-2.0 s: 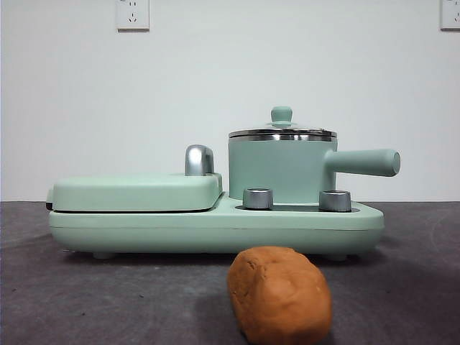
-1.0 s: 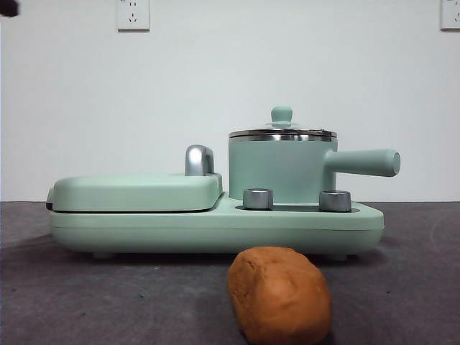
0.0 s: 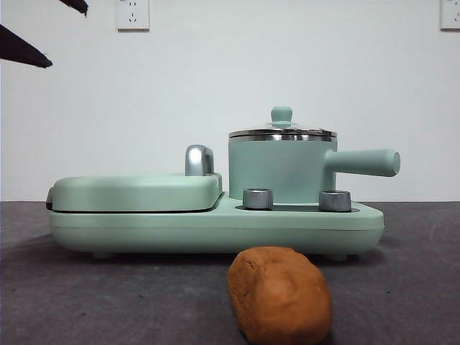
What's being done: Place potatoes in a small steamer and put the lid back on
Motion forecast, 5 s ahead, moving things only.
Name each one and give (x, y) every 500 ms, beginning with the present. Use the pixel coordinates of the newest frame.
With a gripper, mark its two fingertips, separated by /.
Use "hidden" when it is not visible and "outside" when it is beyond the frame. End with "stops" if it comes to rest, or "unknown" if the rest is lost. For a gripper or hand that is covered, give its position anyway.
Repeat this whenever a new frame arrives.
glass lid with green knob: (282, 127) (282, 127) (282, 127) (282, 127) (282, 127) (282, 127) (281, 115) (253, 75) (202, 52) (158, 45) (152, 46)
left gripper: (52, 65)/(87, 13) (125, 43)/(164, 0) (212, 59)/(256, 17) (252, 102)/(297, 86) (264, 121)/(301, 113) (272, 122)/(294, 119) (270, 109)/(292, 105) (241, 63)/(264, 59) (192, 36)/(215, 34) (150, 27)/(173, 28) (143, 29)/(166, 29)
right gripper: outside outside outside outside outside outside outside outside (371, 87)/(412, 121) (228, 158)/(322, 187) (225, 257)/(320, 260)

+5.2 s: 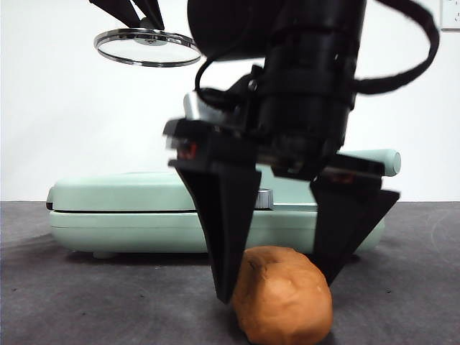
glass lid with green knob: (149, 46) (148, 46) (147, 46) (147, 47) (147, 47) (147, 47) (149, 47) (158, 46) (181, 41) (217, 35) (252, 56)
orange-brown potato: (280, 295) (272, 277) (278, 163) (283, 101) (281, 132) hidden hidden hidden hidden hidden hidden
left gripper: (140, 29)/(163, 30) (140, 29)/(163, 30) (140, 30)/(163, 30) (139, 30)/(162, 31) (139, 30)/(162, 31) (139, 30)/(162, 31) (141, 30)/(164, 31) (150, 28)/(173, 29) (173, 20)/(196, 21) (207, 14)/(231, 14) (242, 41)/(265, 38)
right gripper: (224, 301)/(318, 293) (235, 289)/(300, 266) (247, 168)/(302, 158) (263, 102)/(306, 101) (266, 132)/(296, 132) (267, 143)/(299, 143) (266, 116)/(302, 123) (284, 54)/(319, 63) (309, 0)/(344, 1) outside outside

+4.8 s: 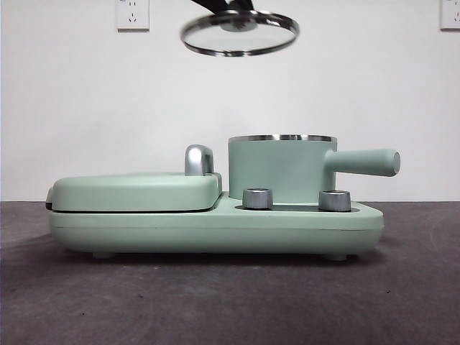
glass lid with green knob: (239, 32) (268, 85) (276, 115) (280, 120) (281, 123) stops
left gripper: (229, 13)/(253, 11) (257, 74)/(279, 70) (266, 106)/(287, 104) (270, 112)/(292, 110) (271, 116)/(293, 114) (272, 121)/(294, 119) (272, 121)/(294, 119) outside outside outside outside

